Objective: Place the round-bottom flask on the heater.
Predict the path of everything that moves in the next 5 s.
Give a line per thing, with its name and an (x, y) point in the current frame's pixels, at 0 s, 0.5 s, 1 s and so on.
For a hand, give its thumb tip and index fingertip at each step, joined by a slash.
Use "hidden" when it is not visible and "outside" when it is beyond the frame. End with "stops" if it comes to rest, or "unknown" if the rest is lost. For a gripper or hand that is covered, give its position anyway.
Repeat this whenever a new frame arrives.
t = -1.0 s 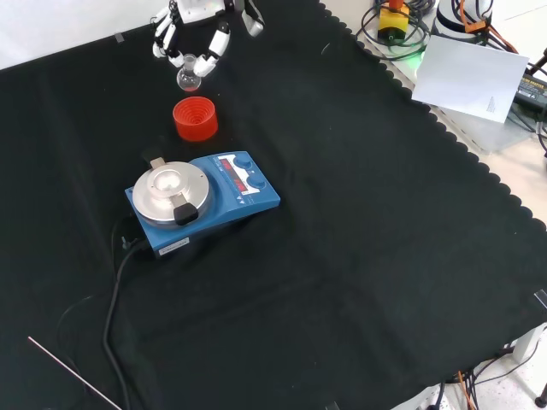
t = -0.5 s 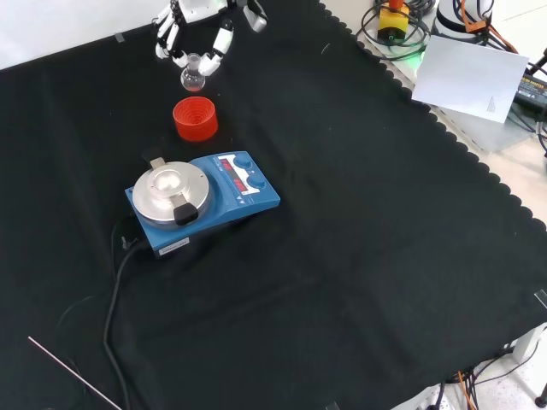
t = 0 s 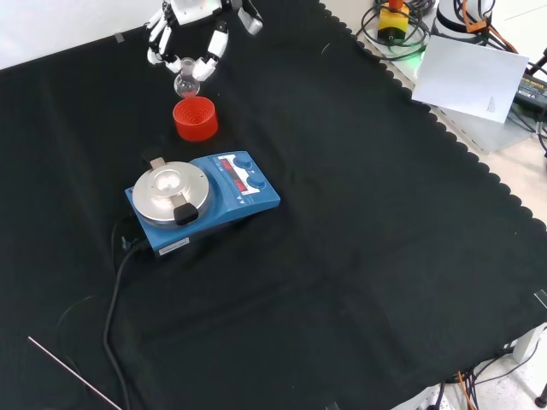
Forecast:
clear glass round-bottom flask: (187, 80) (183, 101) (179, 122) (176, 138) (174, 150) (172, 162) (170, 170) (169, 171) stops
white five-fingered robot hand: (197, 76)/(178, 69) (193, 95)/(174, 90) (191, 115)/(170, 111) (187, 131)/(167, 127) (185, 143)/(165, 141) (183, 155)/(162, 154) (181, 161)/(160, 160) (180, 162)/(159, 162) (179, 165)/(159, 165) (181, 163)/(154, 165) (184, 160)/(147, 163)

